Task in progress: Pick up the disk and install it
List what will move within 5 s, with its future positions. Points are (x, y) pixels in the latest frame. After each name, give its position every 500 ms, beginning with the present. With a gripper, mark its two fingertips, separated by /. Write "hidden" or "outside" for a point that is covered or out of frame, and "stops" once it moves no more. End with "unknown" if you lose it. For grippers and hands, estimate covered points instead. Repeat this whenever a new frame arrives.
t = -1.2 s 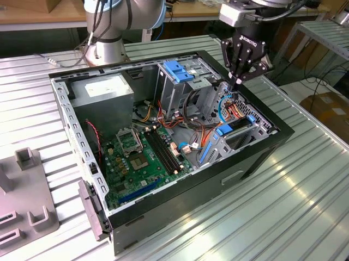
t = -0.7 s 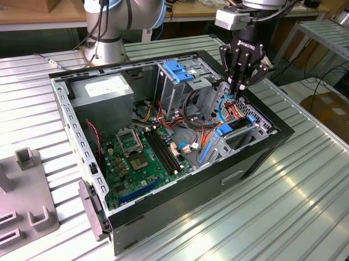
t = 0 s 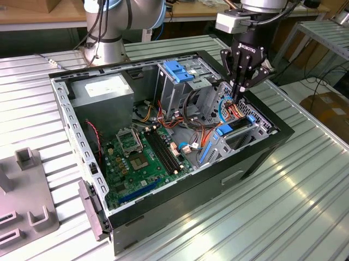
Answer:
gripper: (237, 97)/(239, 98) (238, 100)/(240, 101) (236, 101)/(238, 102) (233, 104)/(235, 106) (233, 106)/(235, 108) (234, 107)/(236, 109) (234, 107)/(236, 109) (234, 107)/(236, 109) (233, 107)/(235, 108) (235, 109)/(236, 111) (238, 111)/(240, 112)

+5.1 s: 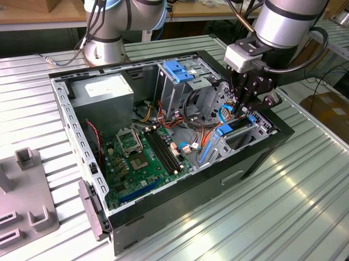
gripper: (238, 111)/(240, 112) (239, 111)/(241, 113) (238, 113)/(240, 114) (239, 114)/(241, 116) (238, 115)/(240, 117) (238, 115)/(240, 117) (237, 116)/(239, 117) (237, 116)/(239, 118) (236, 117)/(238, 119) (235, 116)/(239, 120) (238, 112)/(242, 116)

